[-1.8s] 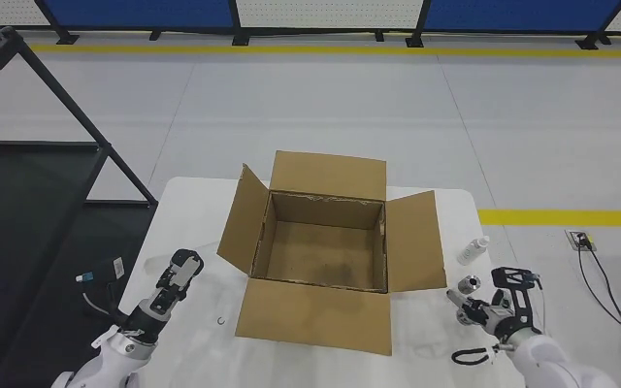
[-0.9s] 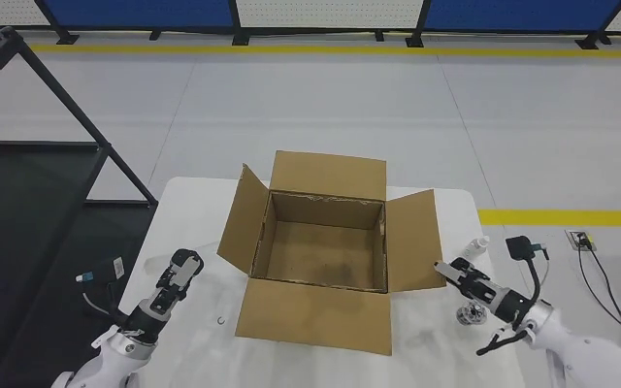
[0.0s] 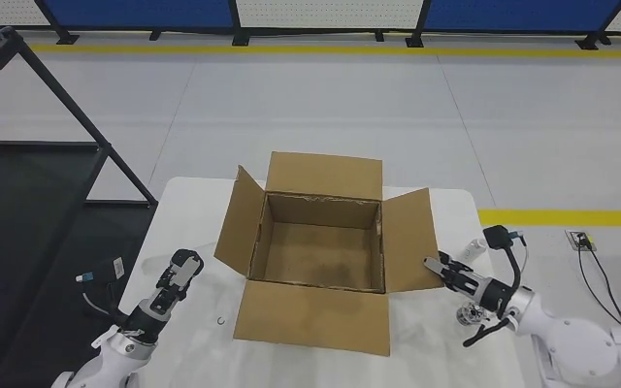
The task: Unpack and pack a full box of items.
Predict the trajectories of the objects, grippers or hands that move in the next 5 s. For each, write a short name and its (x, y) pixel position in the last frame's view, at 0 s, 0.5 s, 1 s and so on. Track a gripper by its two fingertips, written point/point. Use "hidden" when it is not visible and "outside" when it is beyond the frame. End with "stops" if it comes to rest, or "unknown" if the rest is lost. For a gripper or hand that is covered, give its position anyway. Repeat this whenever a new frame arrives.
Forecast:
large round metal part with holes: (471, 314) (471, 314) (471, 314) (471, 314) (471, 314) (471, 314) (472, 312) (473, 295) (461, 259) (390, 240) (373, 238)
robot's left gripper: (192, 252)/(194, 260) (192, 252)/(194, 260) (192, 252)/(194, 260) (192, 252)/(194, 260) (181, 255)/(180, 261) stops
robot's right gripper: (424, 259)/(424, 259) (414, 255)/(416, 255) (433, 265)/(458, 256) (439, 272)/(468, 259) (441, 307)/(485, 283) (456, 317)/(507, 305) (452, 318)/(495, 307) (468, 293)/(487, 288) (458, 259)/(481, 248) (368, 247)/(390, 232) (358, 241)/(381, 227)

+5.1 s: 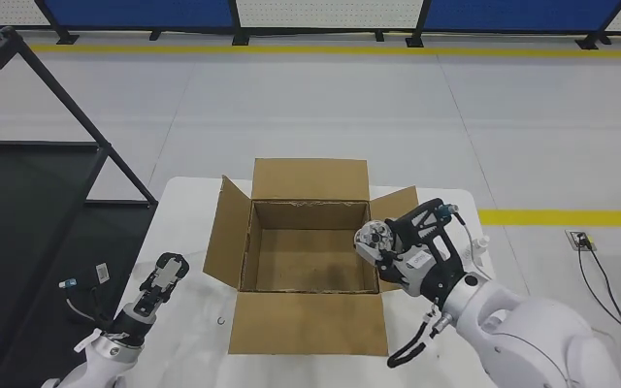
large round metal part with holes: (373, 238) (306, 232) (279, 236) (285, 240) (291, 245) stops
robot's right gripper: (358, 241)/(381, 227) (294, 238)/(312, 223) (270, 241)/(286, 228) (279, 243)/(295, 233) (273, 252)/(305, 234) (262, 251)/(304, 227) (255, 245)/(301, 218) (361, 218)/(430, 202) (459, 275)/(517, 292) (448, 278)/(499, 297) (460, 277)/(481, 286)

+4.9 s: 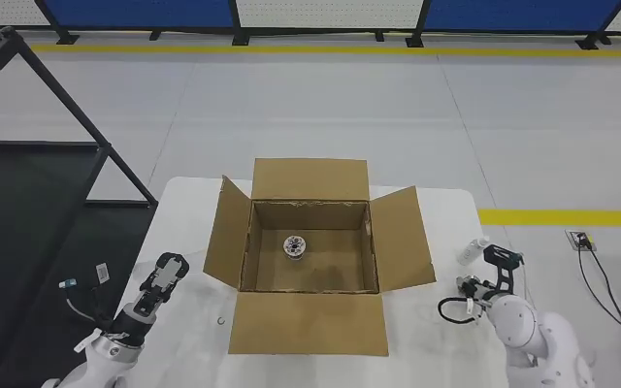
small metal cylinder: (469, 284) (482, 255) (420, 221) (334, 217) (313, 235) (318, 239) stops
robot's right gripper: (455, 277)/(486, 289) (472, 254)/(485, 258) (419, 212)/(436, 209) (312, 219)/(325, 210) (306, 242)/(317, 235) (312, 243)/(323, 237) (311, 243)/(328, 235) (309, 242)/(329, 233) (303, 235)/(329, 224) (380, 217)/(446, 211) (468, 239)/(527, 261)

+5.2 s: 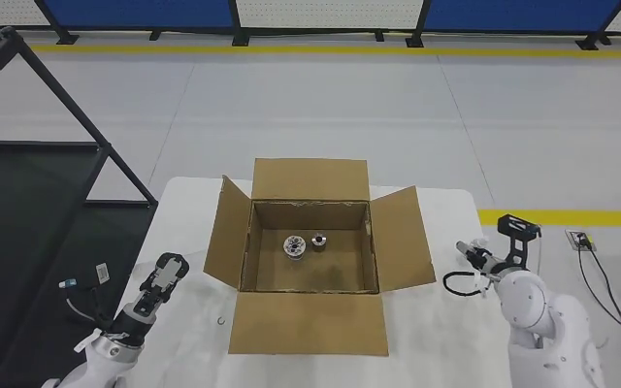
small white bottle: (473, 250) (473, 250) (466, 222) (436, 211) (371, 228) (305, 244) (310, 248) (310, 248) (316, 249) stops
robot's left gripper: (177, 256)/(175, 261) (177, 256)/(175, 261) (177, 256)/(175, 261) (177, 256)/(175, 261) (177, 256)/(175, 261) (177, 255)/(175, 261) (177, 256)/(175, 261) (177, 256)/(175, 261) (177, 256)/(175, 261) (208, 250)/(213, 264) (260, 259)/(277, 275)
robot's right gripper: (456, 242)/(510, 262) (458, 240)/(490, 252) (474, 224)/(485, 228) (395, 206)/(410, 200) (302, 245)/(311, 236) (298, 250)/(307, 242) (306, 252)/(315, 245) (297, 259)/(323, 241) (290, 257)/(338, 225) (335, 258)/(378, 217) (423, 242)/(451, 228)

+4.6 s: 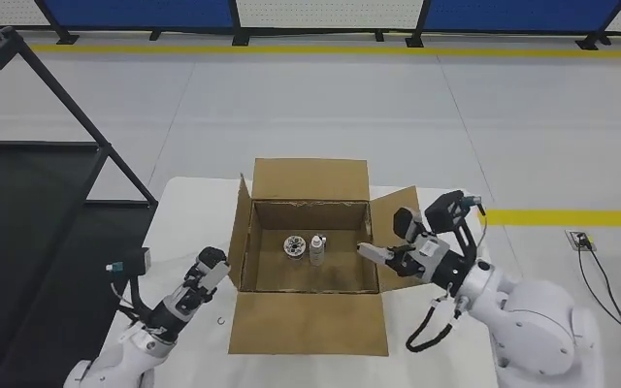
robot's left gripper: (219, 251)/(226, 265) (267, 260)/(286, 276) (276, 262)/(298, 275) (276, 260)/(299, 269) (275, 258)/(298, 263) (276, 257)/(299, 260) (277, 256)/(299, 263) (244, 252)/(257, 269) (205, 288)/(209, 309) (215, 314)/(216, 338) (236, 329)/(238, 356)
robot's right gripper: (357, 249)/(399, 214) (424, 242)/(447, 231) (398, 242)/(412, 227) (339, 254)/(354, 225) (310, 258)/(335, 230) (308, 262)/(338, 230) (310, 255)/(338, 224) (328, 234)/(355, 210) (341, 196)/(370, 189) (350, 174)/(379, 181) (343, 177)/(364, 182)

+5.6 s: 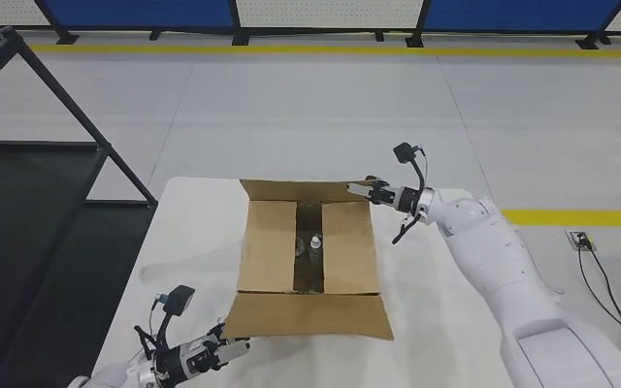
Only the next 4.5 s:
robot's left gripper: (248, 319)/(245, 347) (260, 289)/(266, 317) (263, 275)/(274, 300) (265, 261)/(289, 280) (267, 257)/(294, 276) (268, 252)/(298, 266) (272, 249)/(301, 264) (264, 244)/(291, 258) (182, 241)/(191, 241) (165, 255)/(169, 253)
robot's right gripper: (348, 187)/(364, 184) (347, 197)/(361, 189) (350, 197)/(359, 185) (346, 216)/(355, 201) (346, 215)/(355, 207) (353, 204)/(349, 232) (352, 205)/(346, 237) (356, 211)/(349, 246) (356, 221)/(352, 250) (357, 223)/(351, 249)

